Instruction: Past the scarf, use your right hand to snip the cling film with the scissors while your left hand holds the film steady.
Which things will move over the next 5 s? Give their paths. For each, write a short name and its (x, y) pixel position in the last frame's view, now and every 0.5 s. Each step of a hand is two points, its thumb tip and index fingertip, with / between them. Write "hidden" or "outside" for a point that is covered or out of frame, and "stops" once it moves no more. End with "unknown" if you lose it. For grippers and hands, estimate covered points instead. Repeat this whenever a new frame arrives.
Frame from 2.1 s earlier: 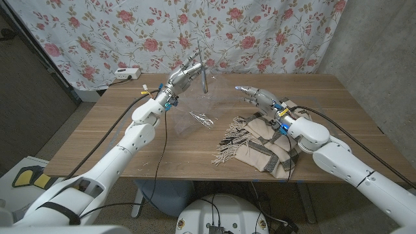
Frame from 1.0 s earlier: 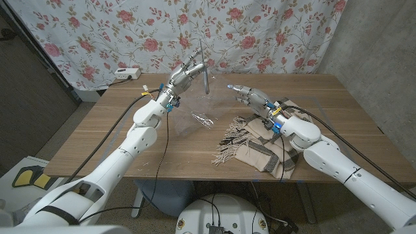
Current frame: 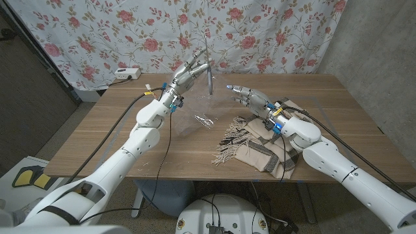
grey-handled scissors: (209, 70) (211, 70) (212, 71) (213, 70) (214, 71) (215, 71) (217, 72) (218, 72) (219, 72) (220, 74) (221, 75)
left robot hand: (210, 64)/(205, 49) (212, 64)/(208, 48) (213, 64)/(209, 49) (213, 64)/(210, 48) (215, 65)/(211, 48) (216, 65)/(212, 48) (217, 65)/(213, 49) (218, 65)/(215, 49) (219, 66)/(216, 50) (220, 67)/(217, 51) (221, 68)/(219, 52)
right robot hand: (234, 98)/(227, 86) (233, 98)/(227, 86) (232, 98)/(226, 86) (229, 97)/(224, 86) (227, 97)/(222, 85) (225, 97)/(221, 85) (224, 97)/(220, 86) (222, 97)/(219, 86) stops

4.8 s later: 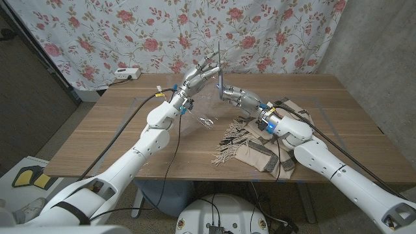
grey-handled scissors: (220, 75) (222, 76) (223, 77) (224, 77) (224, 77) (225, 78) (226, 79) (228, 79) stops
left robot hand: (220, 68)/(218, 51) (222, 70)/(221, 53) (223, 70)/(223, 53) (224, 70)/(224, 53) (225, 71)/(225, 53) (226, 72)/(226, 53) (227, 72)/(226, 54) (228, 74)/(228, 57) stops

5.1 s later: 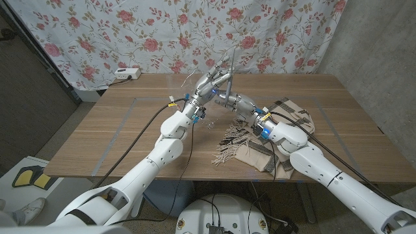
grey-handled scissors: (230, 81) (232, 81) (233, 82) (233, 83) (233, 83) (230, 84) (228, 85) (228, 87) (228, 89) (231, 92) (236, 94)
left robot hand: (231, 75)/(229, 57) (233, 75)/(231, 56) (236, 77)/(233, 59) (235, 78)/(232, 59) (233, 79)/(231, 60) (231, 78)/(229, 59) (228, 77)/(226, 58) (225, 76)/(223, 58) (222, 76)/(220, 58) (217, 75)/(212, 58) (207, 73)/(202, 55)
right robot hand: (216, 101)/(213, 91) (216, 102)/(213, 91) (215, 103)/(212, 93) (215, 104)/(211, 95) (214, 106)/(211, 97) (215, 104)/(211, 99) (216, 102)/(212, 102) (219, 101)/(214, 103) (223, 103)/(218, 103) (228, 105)/(222, 105) (234, 106)/(226, 107)

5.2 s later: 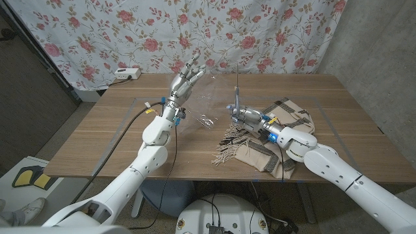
grey-handled scissors: (237, 95) (237, 96) (235, 96) (232, 96) (229, 95) (230, 95) (235, 98) (237, 100) (237, 102) (236, 104) (235, 105)
left robot hand: (204, 72)/(198, 55) (197, 75)/(192, 58) (194, 79)/(189, 62) (192, 82)/(187, 65) (192, 83)/(185, 68) (191, 85)/(184, 69) (188, 87)/(182, 72) (182, 89)/(176, 72) (174, 89)/(167, 73) (172, 92)/(166, 76) (174, 96)/(170, 80)
right robot hand: (235, 107)/(228, 107) (237, 108)/(228, 109) (236, 108)/(227, 111) (234, 104)/(226, 112) (230, 96)/(224, 112) (229, 91)/(223, 113) (235, 86)/(222, 114) (238, 84)/(224, 115) (238, 85)/(224, 117) (235, 88)/(223, 120) (233, 91)/(223, 122)

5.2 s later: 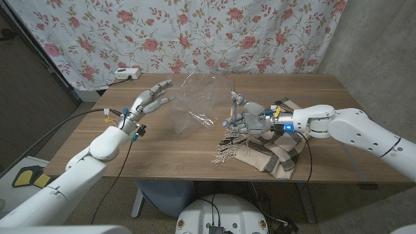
grey-handled scissors: (235, 106) (235, 106) (235, 106) (235, 105) (235, 105) (235, 105) (235, 105) (235, 106) (233, 109) (228, 116) (228, 120)
clear cling film: (199, 102) (199, 102) (199, 102) (199, 102) (199, 102) (199, 102) (199, 102) (200, 99) (199, 95) (197, 90) (197, 90)
left robot hand: (175, 98)/(171, 81) (176, 103)/(171, 84) (179, 108)/(172, 87) (183, 110)/(176, 89) (186, 115)/(182, 93) (188, 120)/(186, 98) (190, 121)/(189, 104) (186, 120)/(186, 107) (182, 116)/(183, 107) (183, 110)/(184, 103) (184, 109)/(186, 101)
right robot hand: (233, 92)/(223, 124) (233, 92)/(224, 123) (233, 92)/(224, 122) (233, 91)/(225, 121) (232, 91)/(224, 121) (233, 92)/(225, 122) (233, 92)/(225, 122) (232, 93)/(226, 123) (230, 96)/(224, 126) (225, 104)/(222, 135) (224, 109)/(221, 140)

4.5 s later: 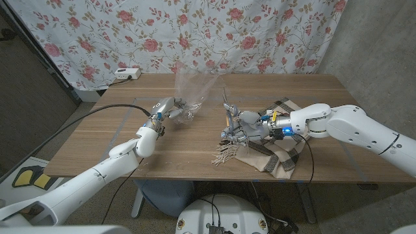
grey-handled scissors: (228, 116) (228, 120) (227, 122) (224, 124) (222, 127) (220, 129) (221, 127) (224, 125) (226, 124) stops
clear cling film: (197, 90) (197, 90) (198, 88) (202, 87) (205, 86) (208, 85) (209, 86) (210, 86) (211, 87) stops
left robot hand: (183, 110)/(184, 103) (184, 109)/(186, 101) (187, 104)/(190, 98) (193, 101)/(195, 94) (199, 98)/(200, 91) (205, 95)/(205, 88) (208, 97)/(208, 91) (209, 99)/(210, 93) (210, 100)/(212, 95) stops
right robot hand: (225, 104)/(222, 135) (224, 109)/(221, 140) (223, 112)/(221, 144) (220, 115)/(219, 147) (217, 118)/(218, 150) (214, 120)/(216, 153) (215, 119)/(217, 151) (218, 117)/(220, 149) (220, 116)/(222, 147) stops

